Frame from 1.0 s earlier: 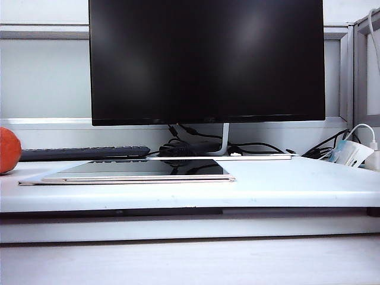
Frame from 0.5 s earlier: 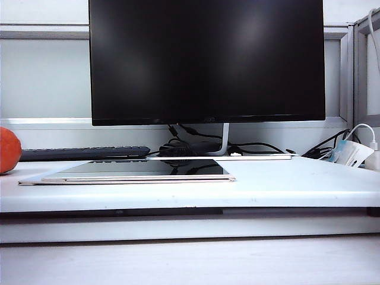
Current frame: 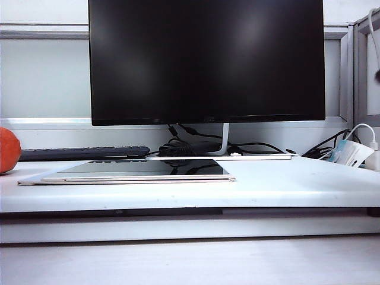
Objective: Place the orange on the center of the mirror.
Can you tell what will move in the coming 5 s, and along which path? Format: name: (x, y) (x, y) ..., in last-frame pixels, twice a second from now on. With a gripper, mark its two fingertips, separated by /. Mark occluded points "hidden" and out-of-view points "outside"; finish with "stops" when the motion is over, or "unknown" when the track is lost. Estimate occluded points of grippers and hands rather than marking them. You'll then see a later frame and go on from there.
orange: (0, 150) (0, 150) (0, 150) (3, 150) (55, 119) (109, 86) (139, 141) (140, 142) stops
robot's left gripper: outside outside outside outside/(33, 120) outside/(27, 144) (90, 74)/(111, 60) (137, 139)/(163, 134) (136, 145)/(163, 139) (135, 131)/(169, 122) (127, 17)/(147, 4) outside

